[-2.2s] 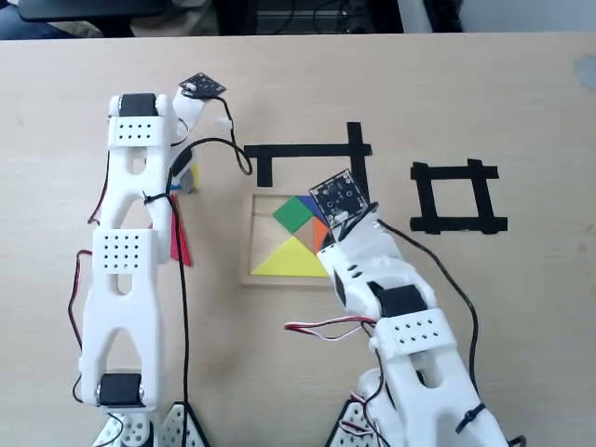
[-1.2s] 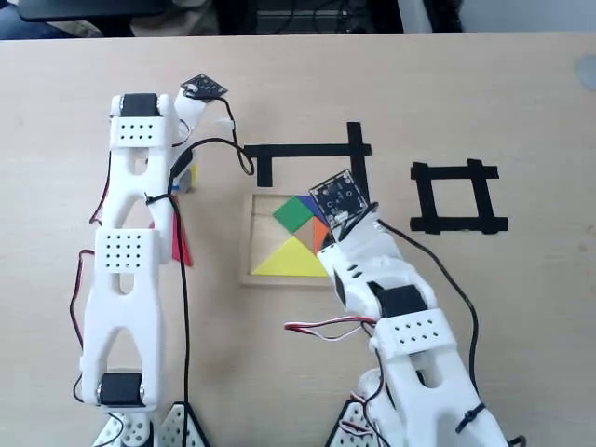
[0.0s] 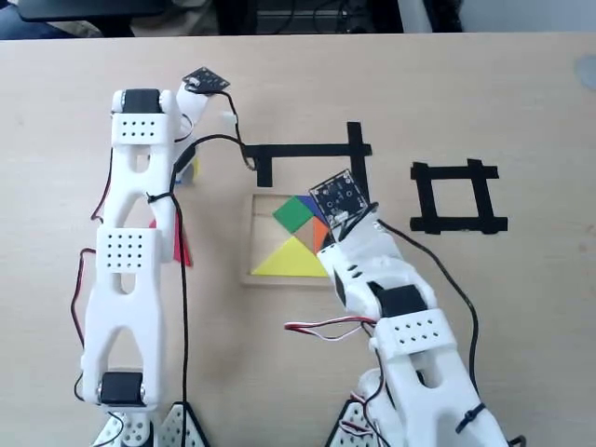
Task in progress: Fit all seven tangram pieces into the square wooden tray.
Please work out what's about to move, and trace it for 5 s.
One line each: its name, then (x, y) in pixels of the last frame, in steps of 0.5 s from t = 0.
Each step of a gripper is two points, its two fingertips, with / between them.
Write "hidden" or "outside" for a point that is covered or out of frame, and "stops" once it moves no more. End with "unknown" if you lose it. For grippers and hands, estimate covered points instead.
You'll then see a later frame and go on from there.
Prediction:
small blue triangle: (180, 181) hidden hidden hidden hidden (269, 203) stops
left gripper: (173, 178)/(189, 179) (197, 163)/(215, 165) (246, 204)/(259, 215) (259, 202)/(267, 216) (265, 200)/(272, 215) (264, 196)/(270, 212) (264, 196)/(268, 214) (252, 189)/(259, 206) (238, 179)/(247, 195) (223, 169)/(236, 183) (230, 174)/(241, 189)
right gripper: (332, 262)/(346, 255) (332, 262)/(346, 255) (349, 263)/(363, 257) (420, 270)/(435, 270) (435, 272)/(450, 274) stops

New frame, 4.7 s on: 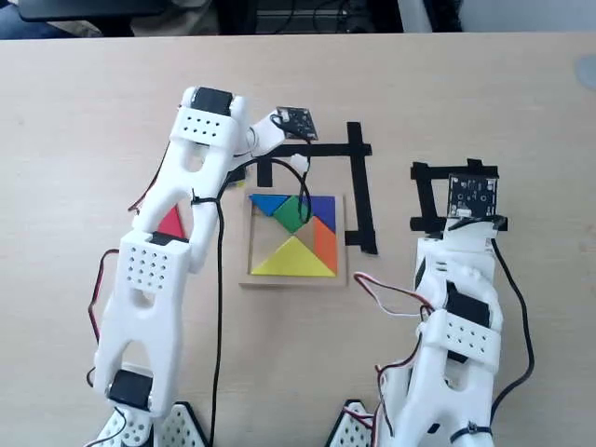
small blue triangle: (269, 203) (269, 203) (271, 203) (271, 203) (272, 202) hidden hidden hidden (280, 194) stops
left gripper: (223, 169)/(236, 183) (234, 178)/(245, 193) (248, 193)/(256, 209) (250, 190)/(259, 206) (253, 188)/(262, 203) (259, 191)/(268, 206) (267, 198)/(276, 213) (274, 203)/(282, 219) (262, 201)/(270, 217) (167, 163)/(186, 169) (94, 201)/(115, 200)
right gripper: (431, 271)/(446, 273) (431, 271)/(446, 273) (431, 271)/(446, 273) (431, 271)/(446, 273) (431, 271)/(446, 273) (431, 271)/(446, 273) (431, 271)/(446, 273) (431, 271)/(446, 273) (431, 271)/(446, 273) (416, 253)/(430, 254) (389, 202)/(404, 201)

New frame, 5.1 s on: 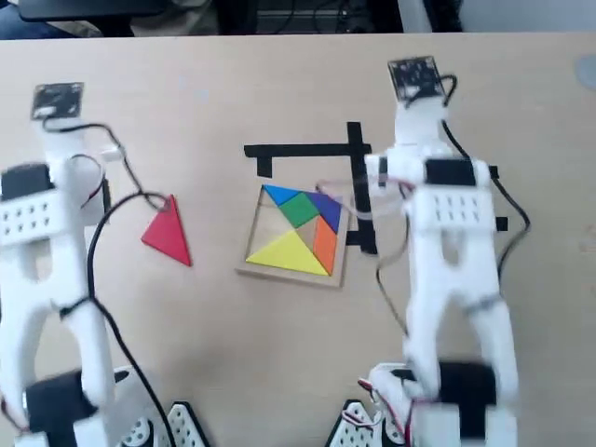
small blue triangle: (280, 194) (280, 194) (280, 194) (280, 194) (280, 194) (279, 195) (279, 195) (279, 195) (278, 196) (266, 201) (250, 212)
square wooden tray: (297, 232) (297, 232) (297, 232) (297, 232) (295, 233) (294, 234) (294, 234) (293, 235) (292, 236) (284, 238) (277, 246)
large yellow triangle: (290, 255) (290, 255) (290, 255) (290, 255) (288, 256) (286, 257) (285, 257) (285, 258) (284, 258) (278, 263) (276, 270)
green square: (299, 210) (299, 210) (299, 210) (299, 210) (298, 211) (297, 212) (297, 213) (296, 213) (296, 213) (286, 216) (273, 223)
purple triangle: (328, 208) (328, 208) (328, 208) (328, 208) (328, 209) (327, 210) (327, 210) (326, 211) (326, 211) (316, 211) (300, 213)
orange parallelogram: (325, 245) (325, 245) (325, 245) (325, 245) (323, 246) (322, 247) (322, 247) (321, 248) (320, 249) (314, 250) (308, 251)
small tan triangle: (308, 232) (308, 232) (308, 232) (308, 232) (307, 234) (305, 235) (305, 235) (305, 235) (304, 236) (296, 238) (288, 242)
left gripper: (82, 212)/(102, 210) (51, 228)/(72, 220) (53, 230)/(73, 223) stops
right gripper: (384, 191)/(399, 189) (350, 179)/(364, 177) (350, 184)/(364, 182) (350, 189)/(364, 187) (349, 191)/(363, 189) (338, 189)/(352, 186) (342, 193)/(356, 191) (346, 197)/(360, 195) (350, 201)/(364, 199) (337, 201)/(351, 198) (319, 201)/(332, 197)

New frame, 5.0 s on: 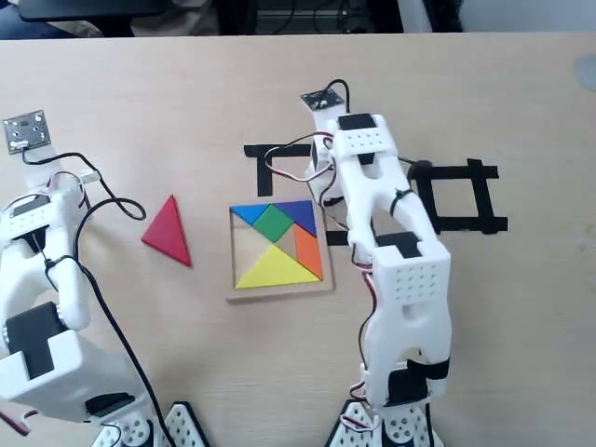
large red triangle: (169, 234) (169, 234) (169, 234) (169, 234) (169, 234) (182, 241) (190, 246) (189, 246) (188, 246) (173, 266) (175, 283)
left gripper: (56, 231)/(76, 224) (106, 205)/(129, 201) (143, 230)/(168, 229) (105, 210)/(126, 212) (108, 219)/(128, 225) (137, 229)/(156, 238) (155, 233)/(174, 243) (158, 226)/(175, 236) (160, 219)/(177, 230) (128, 240)/(145, 248) (123, 234)/(143, 243)
right gripper: (319, 201)/(332, 197) (352, 176)/(366, 173) (335, 233)/(350, 229) stops

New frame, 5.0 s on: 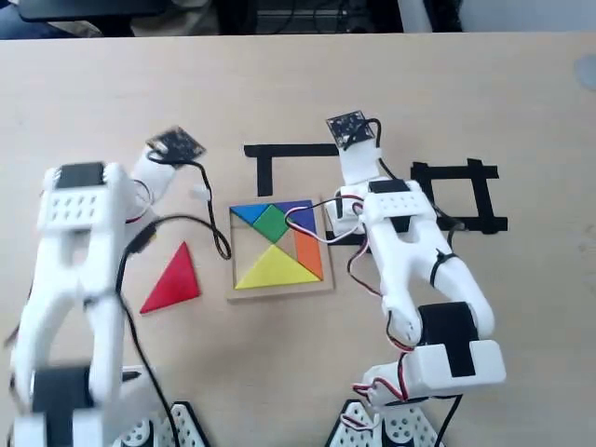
large red triangle: (175, 283) (175, 283) (175, 283) (175, 283) (175, 283) (175, 283) (175, 283) (173, 281) (170, 278) (169, 278) (174, 269)
left gripper: (123, 234)/(143, 243) (166, 280)/(187, 293) (121, 260)/(148, 265) (72, 306)/(94, 302) (44, 374)/(57, 361) (39, 389)/(51, 375) stops
right gripper: (337, 235)/(352, 231) (337, 235)/(352, 231) (336, 236)/(350, 232) (290, 234)/(303, 227) (226, 263)/(236, 253) (197, 285)/(206, 274) (186, 305)/(193, 292) (190, 308)/(196, 293) (184, 278)/(190, 264) (164, 285)/(173, 272) (162, 282)/(171, 269)

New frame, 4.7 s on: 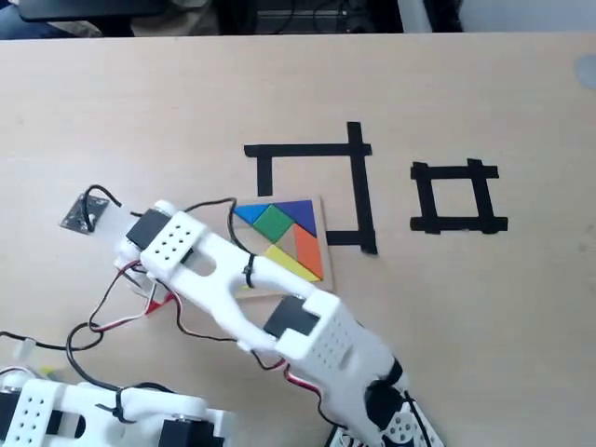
large red triangle: (168, 277) (178, 263) (188, 248) (192, 244) (186, 255) (179, 266) (175, 273) (175, 273) (175, 273) (174, 269) (174, 265)
right gripper: (155, 298)/(165, 285) (166, 272)/(175, 259) (176, 246)/(185, 233) (178, 233)/(188, 221) (170, 239)/(180, 228) (162, 246)/(173, 235) (155, 257)/(166, 247) (149, 276)/(160, 266) (147, 279)/(158, 269) (146, 286)/(158, 276) (146, 296)/(157, 284)

